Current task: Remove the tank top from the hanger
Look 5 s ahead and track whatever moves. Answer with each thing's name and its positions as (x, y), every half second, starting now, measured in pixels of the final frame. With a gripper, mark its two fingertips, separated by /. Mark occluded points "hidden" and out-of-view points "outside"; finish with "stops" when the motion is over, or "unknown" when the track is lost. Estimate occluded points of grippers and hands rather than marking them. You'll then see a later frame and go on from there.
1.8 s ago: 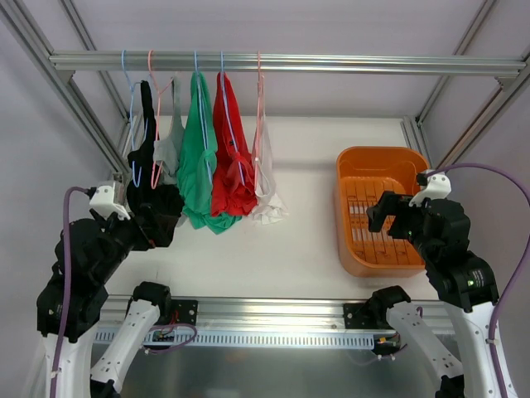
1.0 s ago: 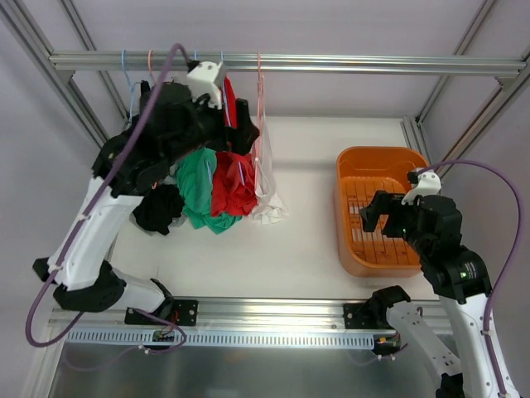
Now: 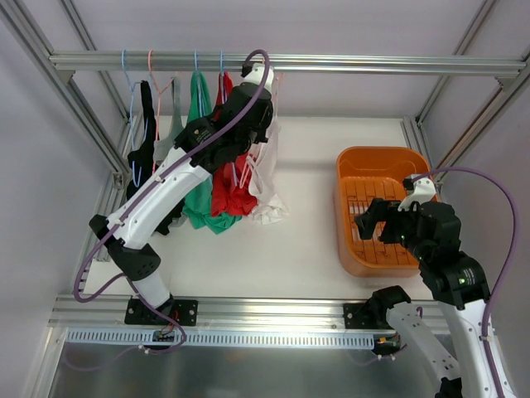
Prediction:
white tank top: (267, 174) (267, 172) (273, 185) (272, 222) (270, 239) (268, 240) (268, 240) (273, 234) (278, 226) (277, 231) (273, 238)
pink wire hanger: (259, 123) (264, 115) (267, 142) (259, 189) (257, 206) (255, 207) (255, 206) (257, 207) (259, 207) (262, 186) (325, 135)
robot's left gripper: (258, 122)/(258, 122) (264, 111)/(265, 111) (260, 143)/(261, 143) (247, 202)/(248, 202) (249, 214)/(250, 215) (246, 214)/(246, 214) (246, 214)/(246, 214) (246, 213)/(246, 214) (246, 218)/(247, 219) (244, 198)/(245, 199) (295, 166)/(296, 167)
robot's right gripper: (356, 217)/(387, 216) (356, 218)/(386, 217) (351, 216)/(380, 213) (327, 196)/(338, 190) (310, 185)/(315, 182) (311, 185)/(314, 183) (308, 185)/(312, 183) (310, 184)/(310, 184) (342, 166)/(342, 166) (339, 169)/(339, 169) (325, 189)/(325, 189)

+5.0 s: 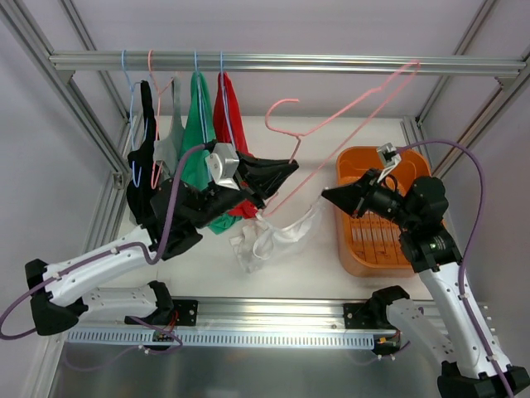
white tank top: (273, 239) (277, 254) (277, 254) (277, 254) (277, 254) (277, 254) (277, 254) (277, 254) (272, 252) (273, 248) (319, 222)
pink wire hanger: (331, 131) (303, 105) (286, 136) (277, 126) (288, 112) (292, 115) stops
robot's left gripper: (296, 161)/(297, 162) (280, 148)/(281, 149) (255, 201)/(256, 201) (272, 127)/(273, 128) (284, 113)/(285, 113) (287, 123)/(291, 124) (250, 126)/(287, 133) (177, 168)/(212, 175) (163, 179)/(199, 184) (163, 184)/(199, 189) (163, 184)/(199, 189)
robot's right gripper: (324, 191)/(324, 191) (314, 210)/(327, 203) (322, 204)/(343, 198) (327, 203)/(350, 200) (327, 203)/(350, 200) (319, 211)/(340, 205) (296, 232)/(314, 218) (273, 250)/(295, 232) (268, 259)/(285, 247) (273, 249)/(273, 249) (319, 206)/(319, 206)

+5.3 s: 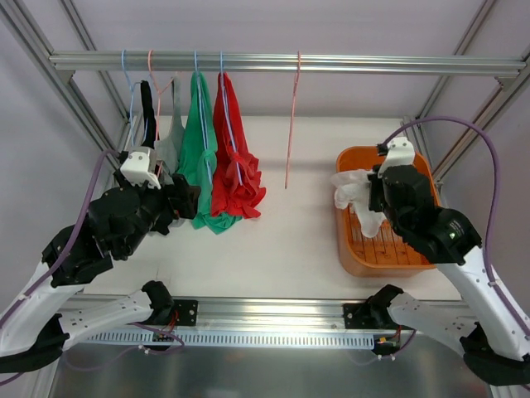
white tank top: (363, 197) (378, 214) (382, 226) stops
red tank top: (235, 160) (235, 160) (235, 160) (235, 160) (236, 160) (238, 160) (239, 176) (238, 211) (240, 231) (242, 233) (247, 232)
blue wire hanger: (229, 119) (229, 119) (229, 119) (229, 119) (229, 117) (228, 122) (227, 160) (227, 222) (228, 254) (232, 255) (236, 251)
robot's left gripper: (164, 182)/(200, 187) (187, 148)/(225, 152) (217, 116)/(253, 118) (222, 115)/(238, 115) (231, 117)/(232, 117) (230, 108)/(230, 108) (220, 155)/(221, 155) (216, 234)/(216, 234) (222, 260)/(223, 260) (228, 261)/(228, 261) (229, 261)/(229, 261)
robot's right gripper: (374, 184)/(375, 184) (376, 197)/(401, 200) (381, 195)/(407, 198) (376, 199)/(402, 200) (373, 201)/(398, 202) (370, 200)/(396, 200) (349, 209)/(370, 201) (316, 229)/(324, 215) (283, 249)/(294, 240) (283, 233)/(286, 231) (306, 216)/(306, 216)

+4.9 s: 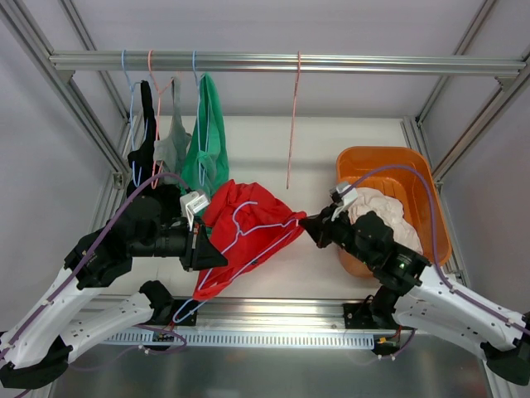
red tank top: (246, 232) (251, 229) (256, 227) (256, 230) (256, 241) stops
blue wire hanger: (234, 255) (246, 230) (261, 198) (285, 138) (244, 158) (247, 172) (266, 139) (274, 117) (282, 119) stops
robot's left gripper: (229, 261)/(229, 261) (230, 261)/(231, 261) (237, 217)/(237, 218) (260, 177)/(260, 177) (230, 192)/(231, 192) (238, 205)/(238, 205) (268, 138)/(269, 138) (278, 114)/(278, 114) (280, 119)/(286, 119) (224, 144)/(258, 145) (169, 190)/(202, 194)
robot's right gripper: (301, 220)/(301, 220) (321, 210)/(321, 210) (309, 227)/(309, 227) (286, 246)/(286, 246) (277, 252)/(291, 241) (294, 246)/(315, 234) (309, 244)/(332, 232) (311, 245)/(334, 233) (306, 247)/(330, 235) (277, 251)/(297, 235) (250, 251)/(272, 236)

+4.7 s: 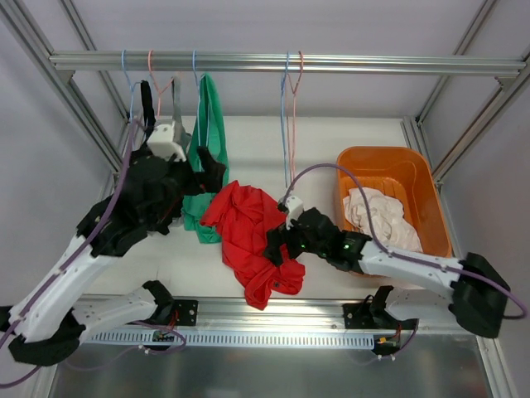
red tank top: (257, 242) (255, 241) (257, 248) (276, 240) (325, 227) (384, 197) (394, 205) (386, 215) (381, 219) stops
robot's left gripper: (191, 164)/(225, 164) (167, 198)/(200, 203) (168, 199)/(201, 205) (167, 199)/(200, 205) (164, 199)/(198, 204) (162, 199)/(195, 204) (163, 200)/(197, 205) (167, 200)/(200, 207) (171, 154)/(206, 158) (190, 117)/(224, 119) (189, 118)/(202, 118)
robot's right gripper: (263, 252)/(283, 237) (245, 249)/(267, 234) (268, 252)/(268, 252) (298, 223)/(298, 223) (345, 197)/(345, 197) (441, 141)/(441, 141) (464, 135)/(464, 135) (401, 175)/(402, 175) (367, 184)/(399, 189) (352, 192)/(380, 190) (343, 199)/(367, 194)

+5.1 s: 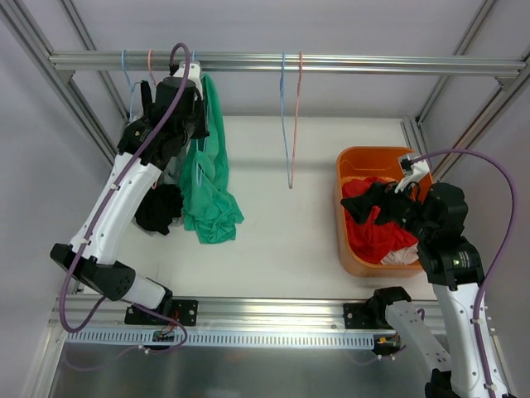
green tank top: (209, 172) (209, 174) (209, 177) (205, 193) (203, 217) (206, 217) (209, 216) (218, 223) (225, 237) (236, 248) (236, 248)
blue wire hanger: (200, 120) (197, 115) (192, 127) (184, 166) (191, 217) (193, 221) (188, 214) (189, 153) (189, 119) (180, 150) (197, 170)
robot's left gripper: (199, 121)/(204, 121) (201, 116)/(201, 117) (198, 122)/(198, 122) (193, 165)/(193, 165) (194, 225)/(195, 225) (198, 228)/(198, 228) (189, 238)/(189, 239) (198, 183)/(198, 183) (216, 147)/(216, 147) (191, 179)/(191, 180) (210, 165)/(210, 165)
robot's right gripper: (343, 199)/(366, 194) (338, 198)/(358, 193) (328, 204)/(344, 193) (273, 217)/(282, 197) (232, 190)/(242, 179) (245, 174)/(245, 174) (264, 150)/(264, 150) (278, 192)/(278, 192) (269, 229)/(269, 229) (257, 258)/(271, 240) (265, 247)/(286, 224)

